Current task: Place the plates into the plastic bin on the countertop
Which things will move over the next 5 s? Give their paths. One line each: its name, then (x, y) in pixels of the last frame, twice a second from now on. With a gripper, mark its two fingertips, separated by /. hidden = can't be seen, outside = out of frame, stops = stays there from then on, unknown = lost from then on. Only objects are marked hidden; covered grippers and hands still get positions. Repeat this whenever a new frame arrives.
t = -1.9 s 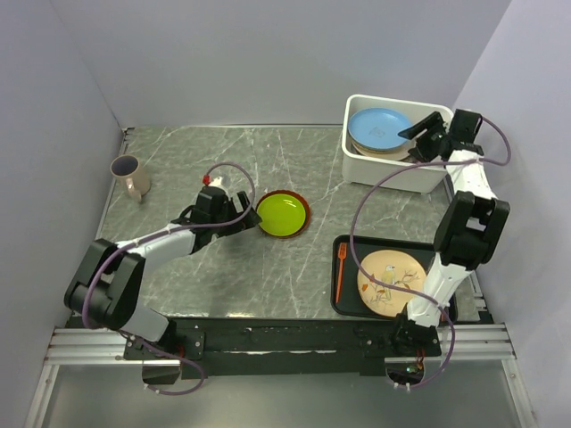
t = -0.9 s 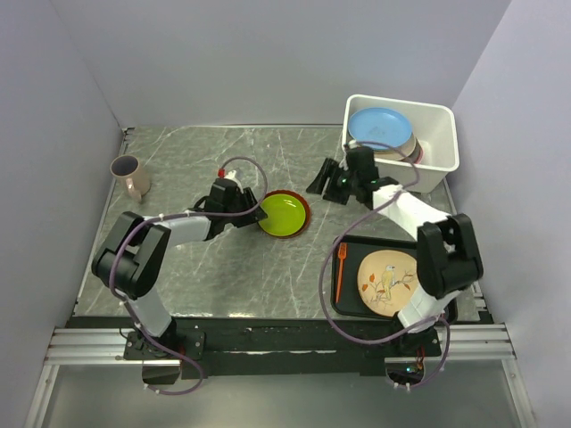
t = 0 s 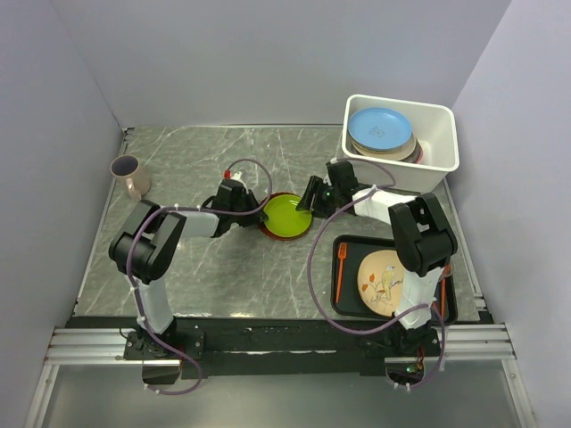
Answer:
lime green plate: (287, 216) (287, 218) (286, 219) (288, 215) (290, 211) (291, 213) (292, 211) (301, 184) (328, 154) (358, 137) (373, 129)
robot's left gripper: (265, 218)/(267, 217) (266, 216)/(267, 216) (263, 216)/(264, 216) (263, 211)/(263, 211) (268, 210)/(268, 210) (263, 212)/(274, 207) (252, 212)/(270, 203) (246, 206)/(265, 197) (245, 209)/(265, 201) (245, 215)/(265, 206) (245, 219)/(265, 209)
robot's right gripper: (297, 208)/(312, 214) (299, 210)/(313, 216) (304, 206)/(318, 213) (304, 208)/(317, 215) (304, 212)/(309, 215) (305, 214)/(306, 214) (306, 216)/(307, 216) (314, 185)/(315, 186) (343, 157)/(344, 157) (371, 142)/(372, 143) (386, 137)/(386, 138)

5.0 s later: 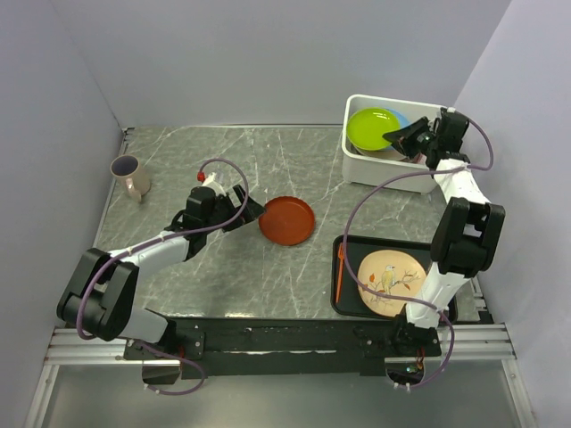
lime green plate: (373, 129) (383, 123) (385, 131) stops
red-brown scalloped plate: (287, 221) (287, 221) (287, 221) (287, 221) (287, 221) (288, 221) (291, 221) (292, 221) (298, 210) (296, 214) (298, 216)
robot's left gripper: (245, 218)/(265, 209) (245, 220)/(265, 211) (247, 226)/(267, 217) (245, 233)/(267, 225) (249, 229)/(264, 224) (259, 225)/(267, 223) (265, 222)/(265, 222) (266, 222)/(266, 222) (271, 210)/(271, 210) (271, 215)/(271, 215) (260, 217)/(278, 213)
robot's right gripper: (385, 136)/(385, 137) (395, 130)/(395, 131) (394, 133)/(399, 141) (399, 126)/(411, 144) (404, 127)/(418, 149) (377, 144)/(394, 162) (357, 172)/(375, 187) (340, 184)/(359, 197) (315, 206)/(333, 216) (312, 212)/(313, 212) (312, 213)/(314, 214)

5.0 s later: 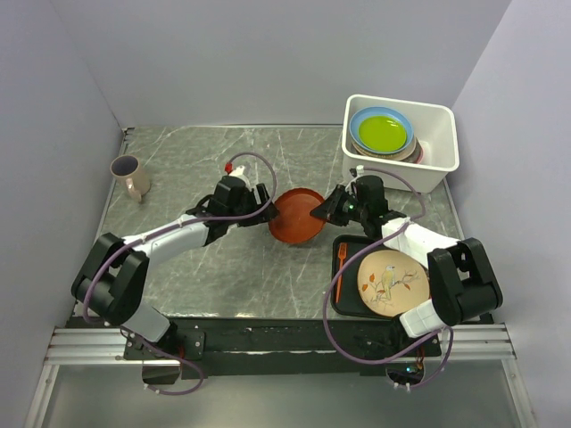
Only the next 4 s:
red-brown scalloped plate: (298, 216) (303, 207) (326, 159) (344, 149) (362, 140) (380, 131) (385, 133) stops
robot's right gripper: (312, 212)/(314, 214) (314, 211)/(316, 212) (341, 158)/(343, 159) (378, 133)/(379, 135) (394, 133)/(396, 136) (394, 131)/(398, 137) (398, 129)/(415, 146) (392, 142)/(415, 160) (358, 178)/(383, 191)

